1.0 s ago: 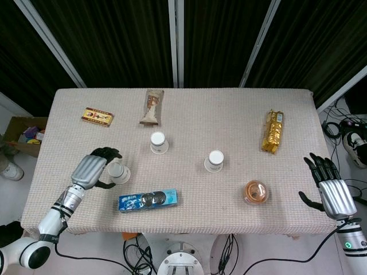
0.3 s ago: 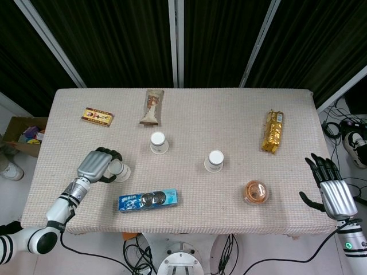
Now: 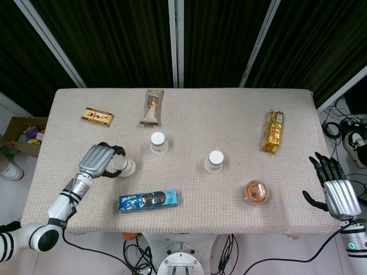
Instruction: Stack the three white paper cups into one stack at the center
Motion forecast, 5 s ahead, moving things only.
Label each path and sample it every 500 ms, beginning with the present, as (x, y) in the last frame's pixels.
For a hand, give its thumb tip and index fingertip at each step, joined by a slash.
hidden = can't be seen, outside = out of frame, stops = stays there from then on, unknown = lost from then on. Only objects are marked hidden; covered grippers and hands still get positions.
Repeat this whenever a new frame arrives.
white paper cup: (123, 165) (153, 145) (161, 138) (159, 135) (160, 140) stops
white paper cup: (214, 161) (214, 161) (214, 161) (214, 161) (214, 161) (214, 161) (214, 161) (214, 161) (209, 153) (174, 136) (158, 134)
left robot hand: (120, 171)/(124, 155) (149, 153)/(156, 135) (159, 145)/(166, 128) (157, 142)/(163, 125) (158, 145)/(163, 129) (157, 152)/(166, 124) (120, 161)/(127, 129) (102, 175)/(106, 142) (94, 178)/(97, 144) (94, 187)/(97, 153) (92, 190)/(94, 156)
right robot hand: (303, 191)/(309, 157) (307, 192)/(314, 158) (311, 193)/(319, 159) (313, 194)/(322, 159) (306, 194)/(312, 160) (274, 186)/(269, 152) (233, 174)/(220, 144) (218, 167)/(205, 145) (213, 157)/(204, 142) (179, 141)/(168, 125) (160, 138)/(150, 123)

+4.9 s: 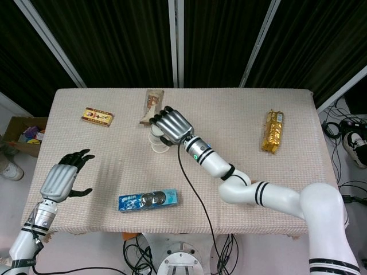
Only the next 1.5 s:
left robot hand: (92, 189)/(95, 156) (92, 191)/(94, 158) (90, 191)/(92, 159) (63, 179)/(61, 148)
right robot hand: (161, 137)/(150, 122) (159, 139)/(149, 124) (166, 148)/(150, 127) (229, 142)/(218, 114)

